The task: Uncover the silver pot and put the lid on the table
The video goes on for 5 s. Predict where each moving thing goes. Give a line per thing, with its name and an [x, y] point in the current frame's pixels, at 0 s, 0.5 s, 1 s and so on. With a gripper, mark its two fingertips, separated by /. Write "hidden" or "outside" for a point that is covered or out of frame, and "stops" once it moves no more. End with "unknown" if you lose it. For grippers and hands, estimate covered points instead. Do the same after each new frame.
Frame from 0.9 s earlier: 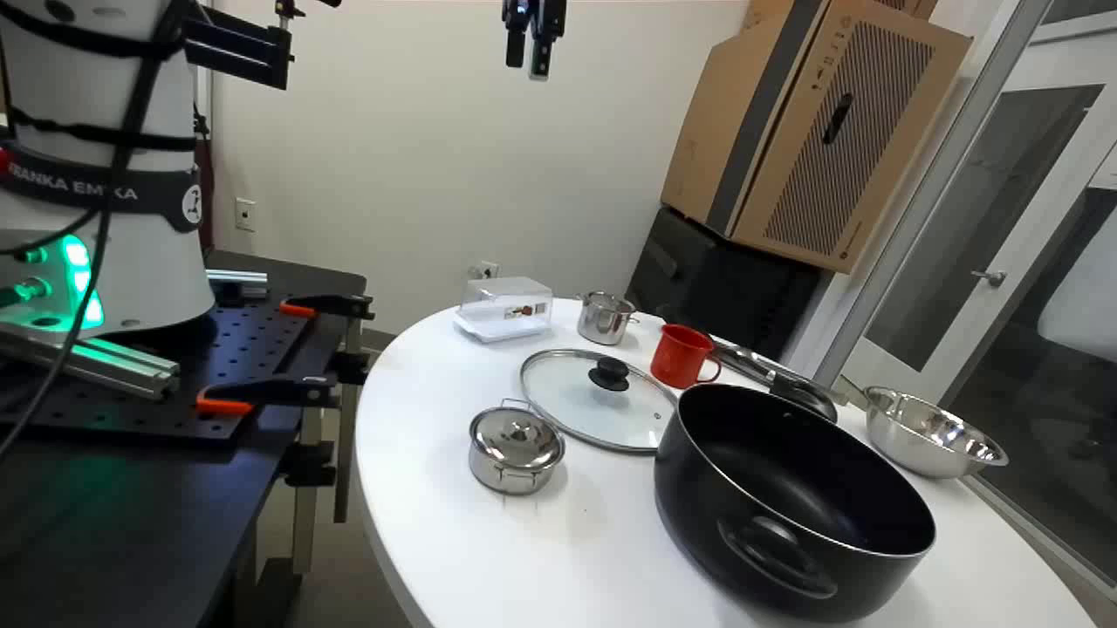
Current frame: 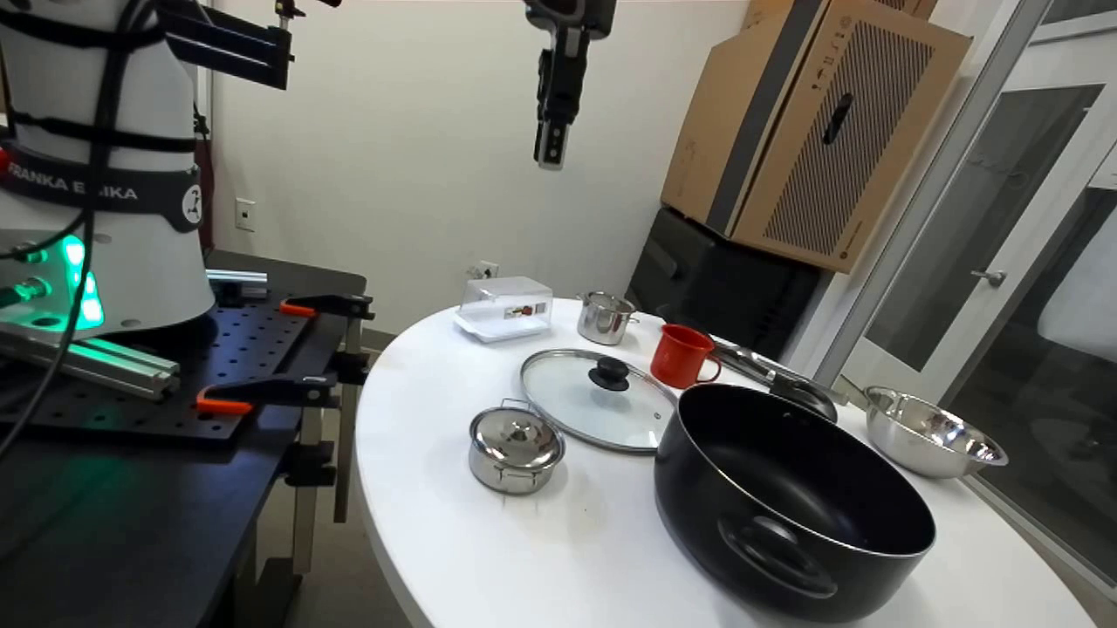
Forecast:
gripper: [553, 171]/[546, 165] [531, 264]/[536, 244] [545, 262]/[548, 242] [536, 318]/[548, 292] [526, 379]/[545, 349] [524, 426]/[543, 390] [523, 447]/[540, 409] [519, 451]/[536, 412] [515, 451]/[531, 415] [519, 444]/[525, 430] [524, 437]/[528, 429]

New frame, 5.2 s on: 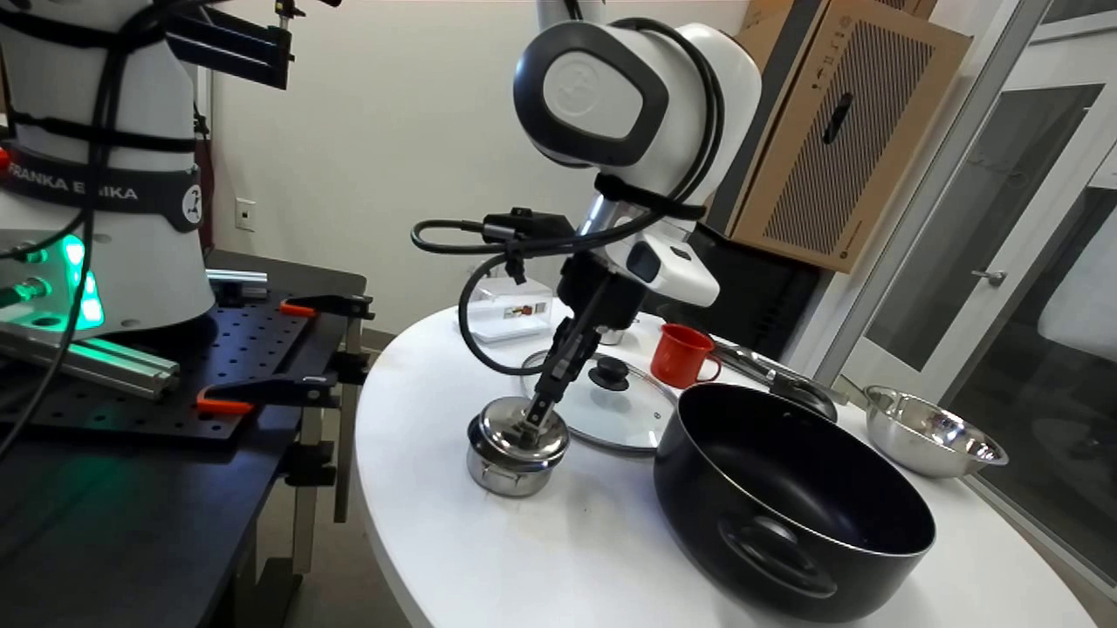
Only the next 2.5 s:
small silver pot lid: [524, 429] [525, 365] [487, 355] [471, 376] [462, 399] [457, 408]
gripper: [534, 425]/[538, 418] [538, 362]/[541, 355] [497, 350]/[498, 343] [486, 371]/[484, 365] [472, 394]/[471, 388] [477, 401]/[471, 380]

